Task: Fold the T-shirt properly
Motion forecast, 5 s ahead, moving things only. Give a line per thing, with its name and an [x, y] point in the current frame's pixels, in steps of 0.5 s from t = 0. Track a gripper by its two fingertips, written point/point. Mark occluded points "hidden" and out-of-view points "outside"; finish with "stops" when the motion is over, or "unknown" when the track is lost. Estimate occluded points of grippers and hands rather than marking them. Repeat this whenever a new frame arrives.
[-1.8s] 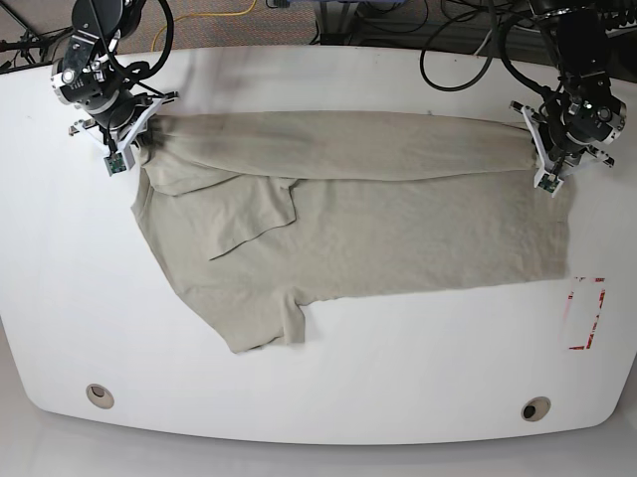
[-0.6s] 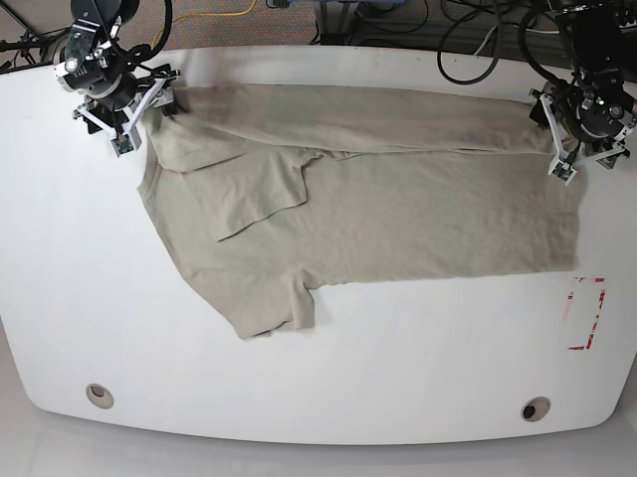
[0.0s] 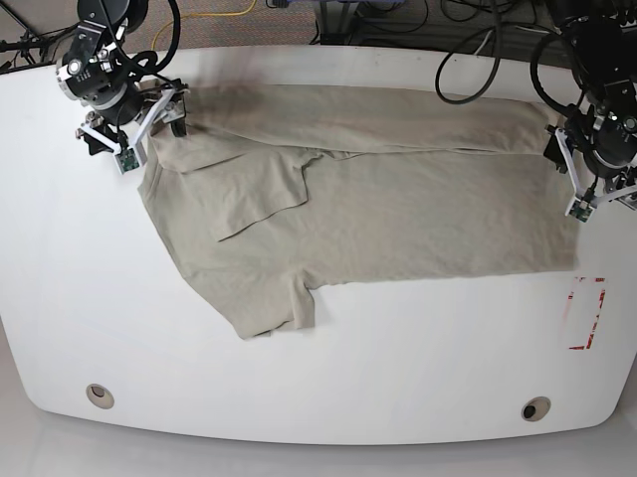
robot's left gripper: [607, 202]/[566, 179] [607, 174]/[566, 156] [589, 165]/[549, 146] [569, 148]/[539, 135] [585, 146]/[556, 132] [587, 147]/[557, 133] [573, 140]/[572, 139] [600, 151]/[596, 149] [630, 186]/[601, 168] outside/[608, 185] outside/[611, 197]
robot's right gripper: [181, 142]/[137, 157] [194, 151]/[152, 163] [195, 148]/[153, 160] [199, 147]/[157, 158] [198, 146]/[157, 158] [203, 113]/[166, 123] [194, 123]/[181, 126] stops

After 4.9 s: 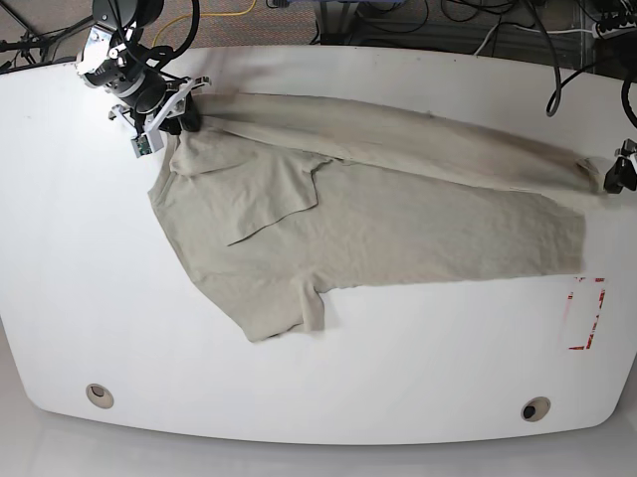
beige T-shirt: [356, 205] [356, 204] [356, 203] [356, 203] [356, 203] [356, 203] [357, 202] [360, 199] [362, 196] [363, 192] [360, 189]
robot's left gripper: outside/[609, 198] [629, 205]/[599, 188] [609, 188]/[579, 176] [591, 186]/[560, 177] [592, 166]/[576, 162] [573, 162]/[572, 161] [577, 153]/[576, 153] [591, 138]/[590, 137] [596, 118]/[595, 118] [607, 117]/[582, 103] [622, 136]/[587, 116]
robot's right gripper: [192, 126]/[180, 128] [192, 126]/[180, 128] [192, 127]/[180, 129] [191, 129]/[180, 132] [190, 131]/[179, 133] [191, 131]/[179, 134] [191, 131]/[179, 134] [191, 132]/[179, 134] [190, 132]/[178, 134] [190, 132]/[179, 134] [187, 127]/[165, 133]

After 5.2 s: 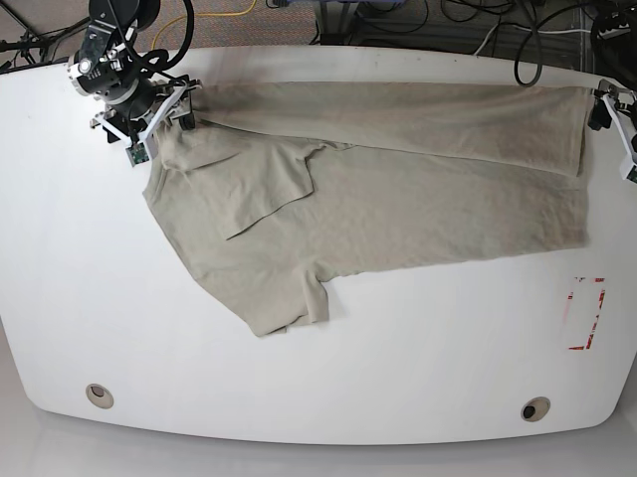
robot's left gripper: [630, 157]/[594, 137] [633, 178]/[596, 162] [635, 193]/[600, 183] [635, 214]/[600, 207] outside/[605, 207] outside/[608, 211] [622, 237]/[588, 231] [598, 251]/[562, 251] [586, 250]/[551, 252] [568, 250]/[565, 251] [554, 259]/[553, 259]
robot's right gripper: [188, 134]/[152, 144] [180, 173]/[140, 184] [192, 249]/[155, 260] [215, 286]/[182, 291] [221, 284]/[190, 287] [226, 281]/[209, 282] [223, 279]/[222, 279] [223, 279]/[222, 279] [223, 279]/[222, 279] [223, 279]/[222, 279] [217, 279]/[216, 279]

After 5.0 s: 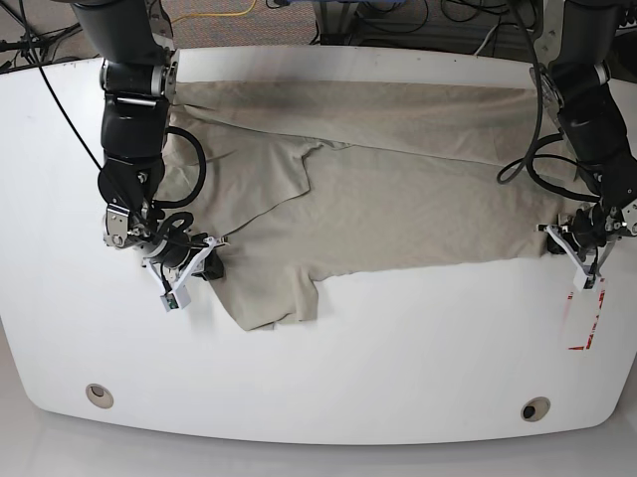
beige T-shirt: [353, 187] [348, 193] [344, 178] [344, 159] [345, 141] [352, 128] [353, 125] [353, 125] [356, 129] [348, 163] [343, 174]
robot's left gripper: [554, 259]/[553, 259] [566, 277]/[565, 277] [575, 261]/[574, 261] [578, 225]/[577, 224] [575, 180]/[574, 180] [596, 175]/[567, 162] [614, 217]/[572, 199] [580, 158]/[572, 153] [564, 134]/[558, 132] [562, 175]/[555, 172] [553, 190]/[541, 185]
robot's right gripper: [217, 279]/[216, 279] [192, 279]/[191, 279] [164, 246]/[163, 247] [169, 195]/[167, 196] [181, 154]/[180, 155] [197, 136]/[156, 149] [190, 167]/[153, 175] [197, 137]/[189, 139] [198, 137]/[191, 138] [182, 171]/[175, 172] [168, 190]/[156, 191]

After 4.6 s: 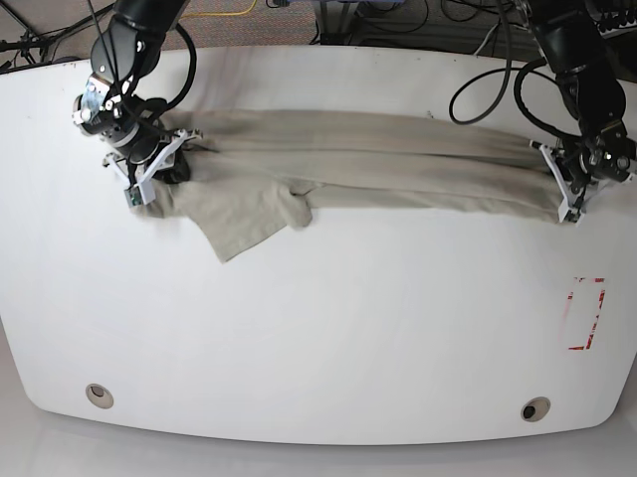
robot's right gripper: [175, 180]/[168, 181] [166, 189]/[146, 191] [189, 231]/[152, 239] [203, 252]/[169, 258] [213, 251]/[180, 256] [229, 252]/[197, 256] [232, 252]/[212, 255] [221, 253]/[220, 253] [203, 262]/[202, 262] [210, 214]/[209, 215] [210, 179]/[209, 180]

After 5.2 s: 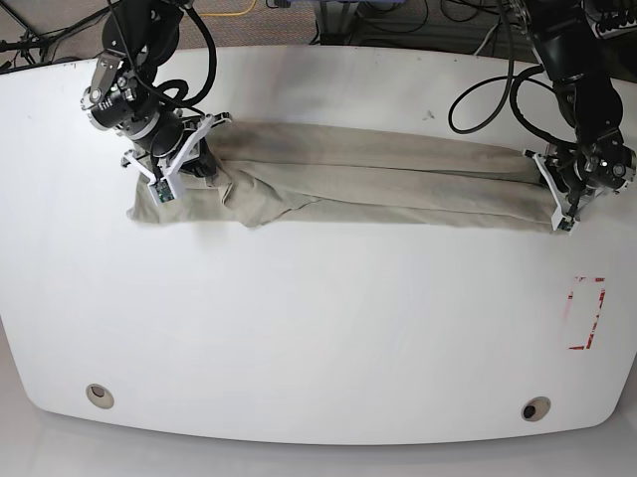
robot's left gripper: [555, 188]/[543, 184] [555, 188]/[543, 184] [555, 188]/[543, 184] [555, 188]/[543, 183] [555, 188]/[543, 183] [555, 189]/[543, 184] [564, 194]/[546, 190] [610, 212]/[575, 212] [594, 204]/[562, 206] [581, 207]/[549, 207] [574, 204]/[544, 207]
robot's right gripper: [209, 176]/[208, 176] [194, 188]/[193, 188] [172, 200]/[167, 202] [166, 199]/[130, 205] [199, 197]/[182, 200] [211, 174]/[204, 175] stops

